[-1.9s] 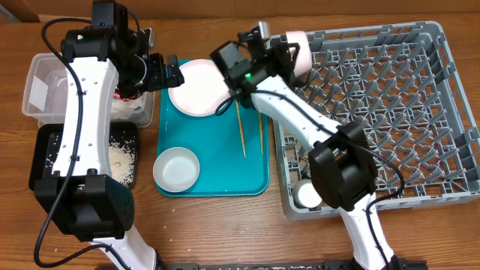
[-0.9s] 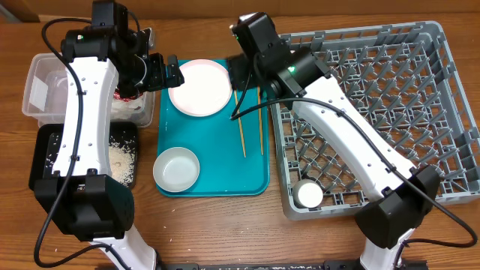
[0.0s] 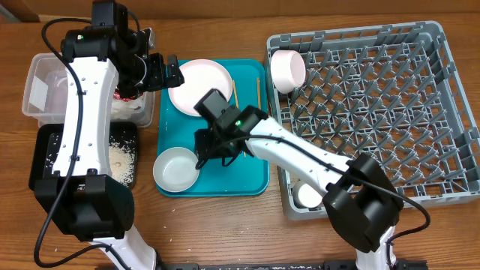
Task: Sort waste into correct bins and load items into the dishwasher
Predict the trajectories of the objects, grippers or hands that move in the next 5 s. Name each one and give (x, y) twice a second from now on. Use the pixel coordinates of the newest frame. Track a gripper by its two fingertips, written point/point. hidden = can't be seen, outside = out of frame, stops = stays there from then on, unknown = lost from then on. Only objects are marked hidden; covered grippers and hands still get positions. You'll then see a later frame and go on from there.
pale grey bowl: (176, 170) (176, 170) (251, 123) (325, 77) (322, 91) (316, 94) (305, 103) (298, 112) hidden hidden (295, 113)
robot's right gripper: (197, 154)/(213, 151) (200, 171)/(205, 171) (241, 145)/(241, 145) (343, 84)/(343, 84) (333, 88)/(333, 87) (326, 91)/(328, 90) (303, 101)/(318, 88) (268, 96)/(299, 79) (223, 81)/(249, 77) (215, 96)/(234, 100) (220, 104)/(230, 106)

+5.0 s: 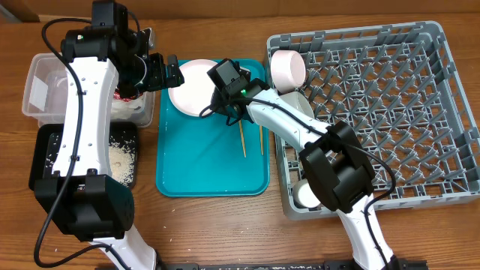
pink plate: (199, 88) (221, 77) (243, 66) (265, 56) (338, 62) (347, 71) (338, 77) (335, 79) stops
robot's right gripper: (220, 104)/(230, 106) (225, 109)/(226, 109) (237, 107)/(237, 107) (311, 52)/(311, 52) (374, 55)/(374, 55) (372, 67)/(372, 67) (338, 69)/(364, 66) (283, 47)/(309, 46) (228, 102)/(243, 100) (232, 121)/(244, 120) (243, 130)/(243, 130)

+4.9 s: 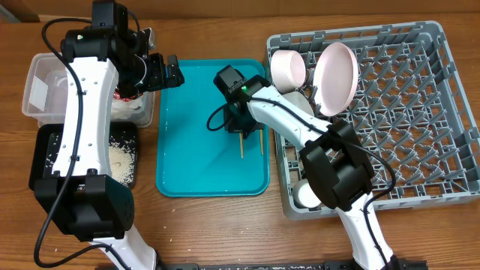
wooden chopstick: (240, 119) (249, 127) (305, 113) (331, 125) (324, 132) stops
wooden chopstick: (260, 116) (260, 116) (260, 116) (260, 116) (260, 116) (260, 116) (260, 116) (260, 116) (259, 116) (252, 116) (247, 112)
robot's right gripper: (241, 128)/(242, 128) (252, 135)/(252, 135) (309, 113)/(309, 113) (335, 128)/(335, 128) (327, 130)/(343, 128) (255, 105)/(271, 102) (240, 121)/(256, 117) (245, 123)/(262, 118) (246, 123)/(263, 119) (249, 127)/(256, 126) (253, 129)/(253, 129)

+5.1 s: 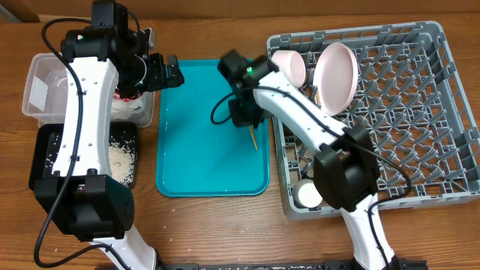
wooden chopstick: (246, 110) (281, 91) (329, 115) (327, 139) (328, 158) (329, 164) stops
robot's right gripper: (250, 122)/(250, 122) (292, 93)/(292, 93) (334, 126)/(334, 126) (335, 148)/(351, 148) (336, 146)/(354, 146) (316, 136)/(359, 137) (329, 110)/(375, 101) (351, 129)/(399, 114) (328, 155)/(368, 137) (328, 161)/(368, 143) (324, 165)/(362, 148)

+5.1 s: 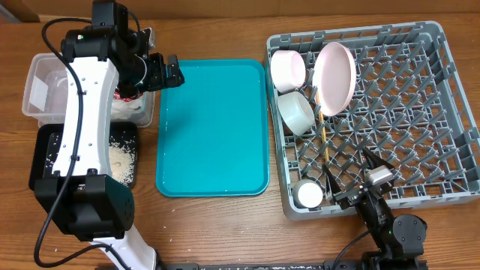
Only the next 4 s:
robot's left gripper: (149, 89)/(183, 80) (149, 89)/(183, 80) (149, 89)/(183, 80) (140, 58)/(181, 60) (141, 59)/(187, 75) (146, 133)/(188, 145) (142, 155)/(183, 163) stops

